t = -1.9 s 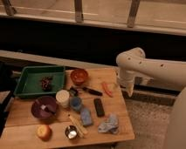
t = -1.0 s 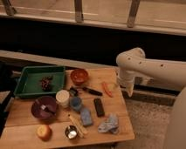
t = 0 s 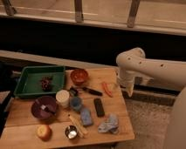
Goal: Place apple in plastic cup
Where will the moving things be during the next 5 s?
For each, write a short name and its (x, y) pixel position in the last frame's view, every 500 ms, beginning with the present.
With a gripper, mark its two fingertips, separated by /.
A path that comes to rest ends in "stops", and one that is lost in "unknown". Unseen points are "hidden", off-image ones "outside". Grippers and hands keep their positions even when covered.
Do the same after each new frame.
robot's right gripper: (116, 89)/(133, 95) (117, 89)/(133, 95) (100, 91)/(117, 91) (78, 102)/(96, 97) (67, 112)/(86, 104) (64, 114)/(81, 104) (46, 118)/(62, 106) (41, 125)/(56, 110) (38, 129)/(52, 114) (36, 133)/(51, 119) (36, 138)/(51, 124)

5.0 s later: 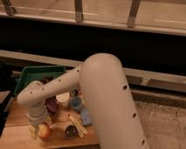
red-yellow apple: (44, 132) (44, 132) (44, 132) (43, 131) (49, 128) (63, 117) (73, 108) (73, 103) (73, 101) (74, 98) (76, 98)
robot's right gripper: (36, 138)/(51, 124) (37, 139)/(52, 125) (40, 136)/(50, 127) (43, 132)/(47, 129) (48, 130)/(51, 127) (63, 120)/(66, 117) (76, 106)/(80, 104) (74, 103)/(77, 101) (74, 102)/(77, 101) (73, 97)/(78, 95) (71, 101)/(86, 95)

